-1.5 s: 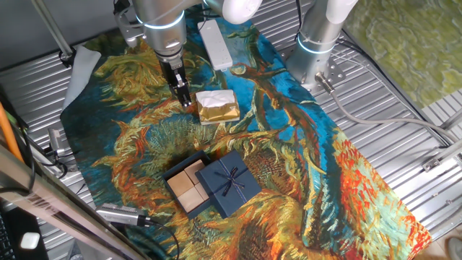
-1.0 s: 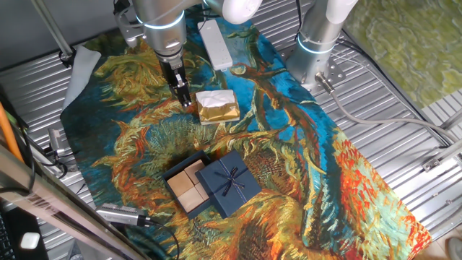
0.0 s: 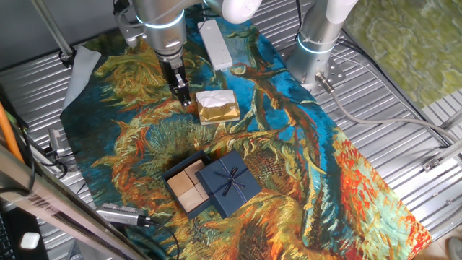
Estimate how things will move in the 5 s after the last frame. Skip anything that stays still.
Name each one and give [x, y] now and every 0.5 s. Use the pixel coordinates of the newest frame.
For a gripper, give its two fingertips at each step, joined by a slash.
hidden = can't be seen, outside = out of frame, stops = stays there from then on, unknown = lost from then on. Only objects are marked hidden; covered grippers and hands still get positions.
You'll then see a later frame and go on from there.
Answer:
gripper: [185, 105]/[172, 83] [183, 101]/[175, 91] [179, 97]/[178, 96] [179, 97]/[179, 97] [179, 97]/[179, 97] [179, 97]/[179, 97] [179, 96]/[179, 96] [178, 100]/[178, 100] [164, 113]/[164, 113] [156, 121]/[156, 121] [163, 131]/[160, 130]

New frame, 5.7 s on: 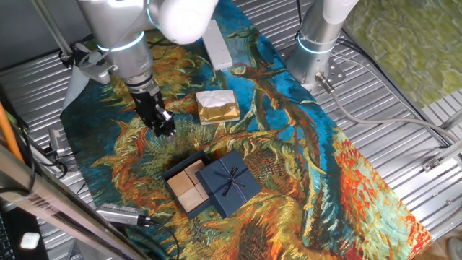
gripper: [170, 140]/[160, 136] [171, 140]/[161, 136] [171, 140]/[160, 136] [172, 139]/[160, 136] [172, 138]/[160, 137] [190, 154]/[171, 152] [204, 183]/[186, 177] [207, 188]/[189, 183] [207, 184]/[183, 178] stops

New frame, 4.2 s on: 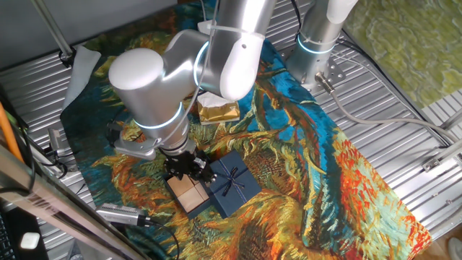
gripper: [208, 183]/[183, 178] [208, 184]/[183, 178] [208, 183]/[183, 177] [208, 183]/[183, 177] [208, 183]/[183, 177] [208, 183]/[183, 178] [208, 182]/[183, 179] [208, 182]/[184, 179] [212, 177]/[188, 176] [213, 177]/[189, 176] [216, 177]/[192, 175]

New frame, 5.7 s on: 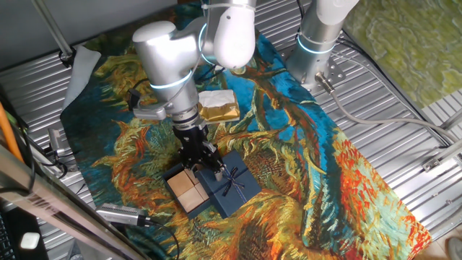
navy gift box lid with bow: [228, 184] [230, 186] [231, 186] [232, 186] [228, 183] [225, 180] [224, 178] [224, 178] [224, 178] [222, 178] [214, 177]
gripper: [220, 179]/[197, 176] [217, 180]/[201, 177] [216, 179]/[203, 177] [215, 179]/[204, 177] [214, 175]/[204, 174] [209, 171]/[200, 170] [207, 171]/[198, 170] [207, 171]/[198, 170] [207, 171]/[198, 170] [207, 171]/[198, 170] [199, 168]/[191, 167]

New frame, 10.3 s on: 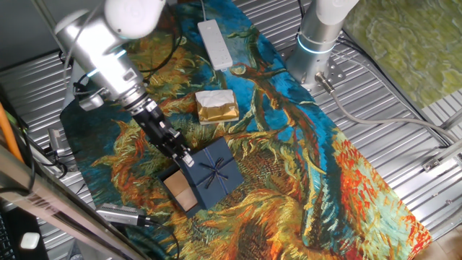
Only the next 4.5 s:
navy gift box lid with bow: [210, 173] [207, 174] [202, 176] [198, 178] stops
gripper: [191, 165]/[185, 165] [186, 163]/[181, 164] [179, 167]/[174, 168] [175, 167]/[170, 167] [172, 166]/[167, 167] stops

